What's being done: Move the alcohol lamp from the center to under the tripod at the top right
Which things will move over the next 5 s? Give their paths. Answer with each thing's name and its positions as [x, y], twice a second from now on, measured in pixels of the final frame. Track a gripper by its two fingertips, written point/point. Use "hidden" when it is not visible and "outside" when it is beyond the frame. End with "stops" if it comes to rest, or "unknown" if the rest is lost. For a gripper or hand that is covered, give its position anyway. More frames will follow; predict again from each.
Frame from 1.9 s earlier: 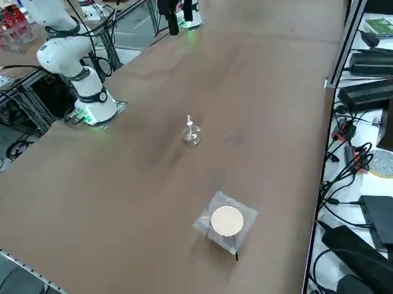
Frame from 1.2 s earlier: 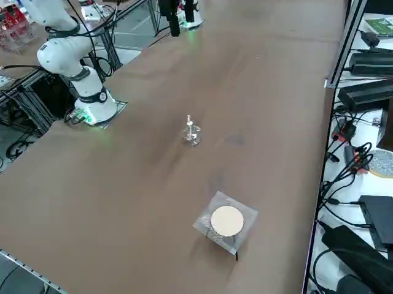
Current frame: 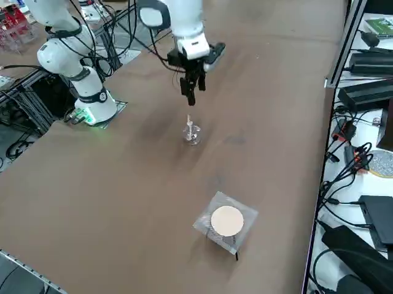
glass alcohol lamp: [192, 133] [192, 133] [192, 133] [192, 133] [192, 133] [192, 133] [192, 133] [192, 136] [193, 148] [199, 166] [206, 186]
gripper: [192, 105]/[202, 91] [190, 118]/[200, 104] [189, 125]/[198, 111] [188, 129]/[196, 117] [187, 132]/[194, 121] [187, 133]/[193, 124] [189, 133]/[193, 127] [190, 133]/[193, 128] [189, 143]/[193, 138] [191, 166]/[197, 161] [201, 183]/[207, 177]

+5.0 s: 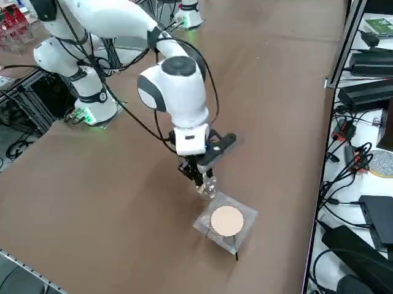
glass alcohol lamp: [206, 186] [207, 194] [207, 200] stops
gripper: [201, 183]/[207, 177] [201, 196]/[208, 191] [202, 199]/[209, 194] [203, 201]/[209, 195] [198, 204]/[216, 188] [194, 192]/[214, 175] [187, 179]/[207, 163] [183, 174]/[199, 162] [185, 178]/[197, 168] [191, 181]/[194, 179] [194, 186]/[195, 186]

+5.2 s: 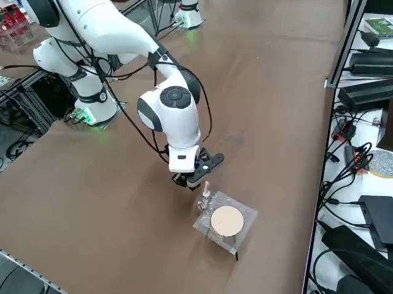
gripper: [195, 188]/[195, 187] [196, 192]/[196, 192] [198, 201]/[199, 200] [205, 209]/[205, 209] [212, 213]/[212, 212] [216, 217]/[216, 216] [217, 218]/[218, 217] [220, 221]/[221, 220] [221, 222]/[221, 222] [221, 218]/[222, 217] [201, 187]/[211, 183]

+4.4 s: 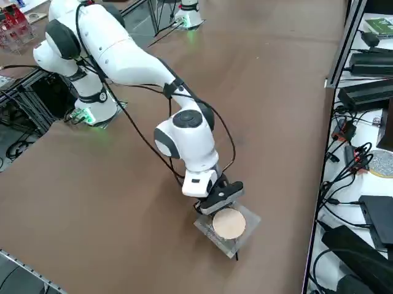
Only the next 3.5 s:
gripper: [222, 220]/[222, 220] [207, 198]/[213, 195] [192, 146]/[209, 137] [186, 86]/[206, 72] [181, 53]/[197, 40] [174, 36]/[190, 24] [169, 31]/[184, 17] [170, 28]/[185, 14]

